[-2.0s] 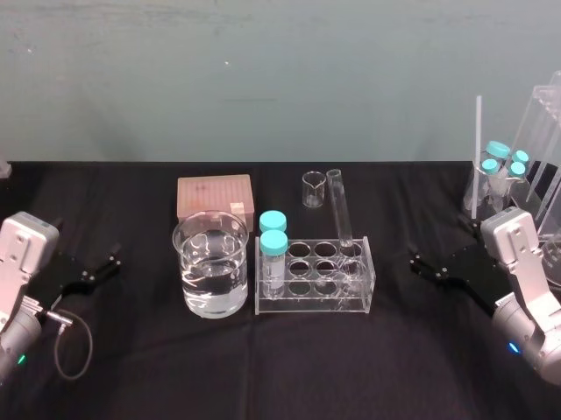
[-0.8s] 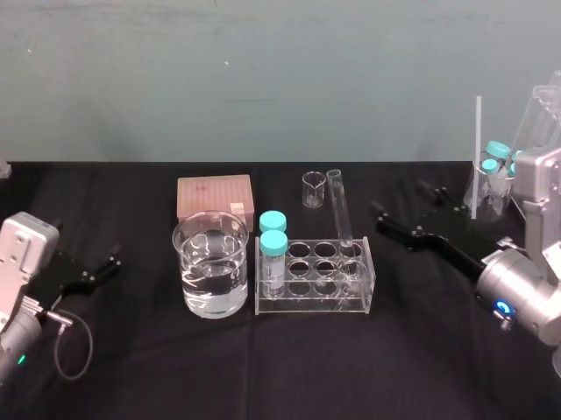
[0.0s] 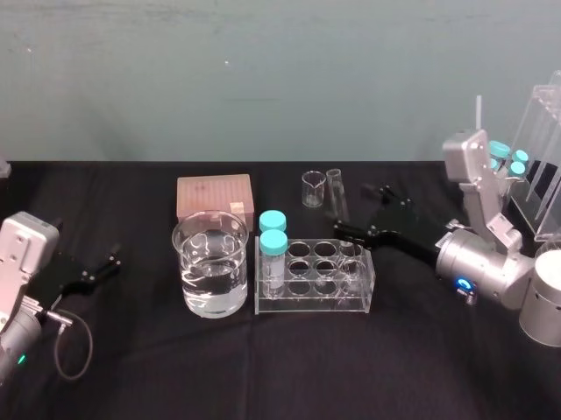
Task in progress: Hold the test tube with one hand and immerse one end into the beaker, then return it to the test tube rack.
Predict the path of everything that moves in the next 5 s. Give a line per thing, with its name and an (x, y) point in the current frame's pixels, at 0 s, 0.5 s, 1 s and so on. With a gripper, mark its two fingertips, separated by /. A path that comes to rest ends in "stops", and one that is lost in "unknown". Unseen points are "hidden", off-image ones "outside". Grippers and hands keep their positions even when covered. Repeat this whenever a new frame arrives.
glass test tube: (344, 228) (344, 228) (344, 228) (344, 228) (344, 228) (344, 227) (346, 225) (347, 223) (348, 220) (355, 198) (372, 131)
robot's right gripper: (323, 213)/(359, 188) (309, 209)/(344, 184) (307, 210)/(341, 184) (308, 209)/(342, 184) (308, 209)/(342, 184) (312, 205)/(337, 187) (322, 199)/(331, 193) (322, 199)/(330, 193) (325, 192)/(333, 186) (335, 163)/(344, 157) (353, 97)/(363, 90)

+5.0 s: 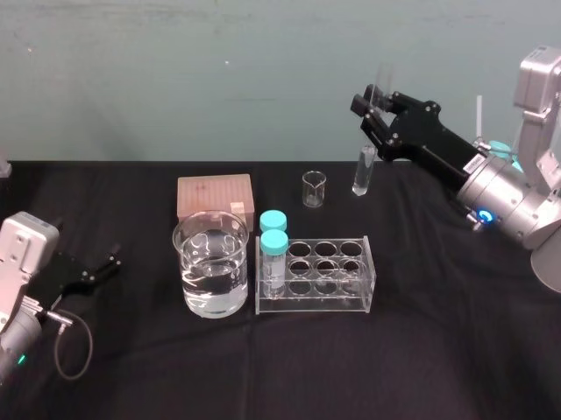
glass test tube: (372, 131) (382, 120) (382, 124) (381, 127) (380, 127) (380, 129) (351, 124) (305, 138) (249, 165) (213, 186) (211, 199)
robot's right gripper: (353, 97)/(363, 90) (363, 86)/(373, 79) (364, 91)/(374, 85) (361, 93)/(371, 87) (360, 94)/(370, 88) (360, 95)/(370, 89) (345, 93)/(355, 86) (249, 87)/(257, 78) (192, 130)/(198, 120) (185, 158)/(191, 149) (183, 175)/(189, 167)

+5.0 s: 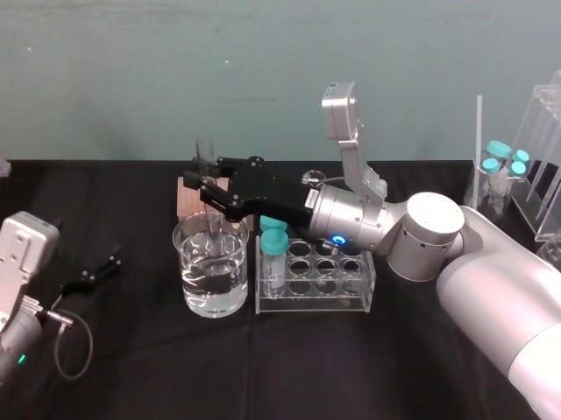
glass test tube: (210, 199) (213, 210) stops
robot's right gripper: (183, 175)/(189, 166) (186, 188)/(192, 179) stops

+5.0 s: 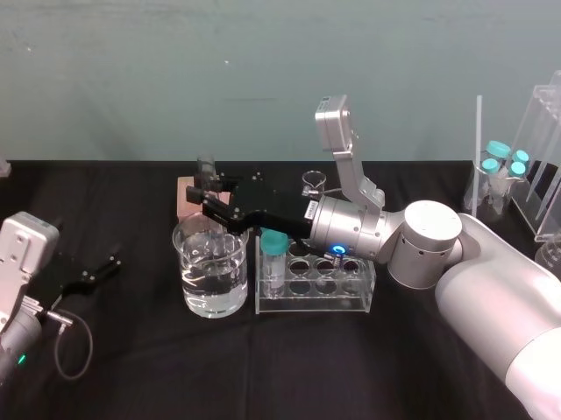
glass test tube: (213, 213) (213, 215) (215, 196) (218, 165) (261, 118) (344, 122) (374, 152) (366, 184) (361, 196) (359, 203) (357, 211)
robot's right gripper: (185, 190)/(191, 182) (185, 191)/(191, 183) (186, 191)/(192, 183) (186, 143)/(192, 134) (228, 84)/(236, 74) (340, 75)/(349, 68) (358, 129)/(367, 123) (347, 153)/(356, 148) (343, 164)/(352, 158) (342, 168)/(351, 163) (340, 177)/(348, 172)

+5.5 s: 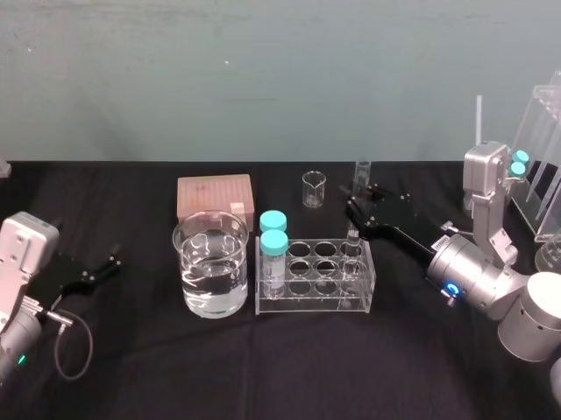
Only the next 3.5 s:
glass test tube: (356, 219) (353, 223) (352, 225) (349, 226) (345, 226) stops
robot's right gripper: (338, 187)/(347, 182) (335, 194)/(343, 189) (332, 195)/(341, 190) (330, 196)/(343, 188) (321, 200)/(350, 183) (355, 147)/(396, 128) (416, 180)/(464, 172) (393, 209)/(437, 200)

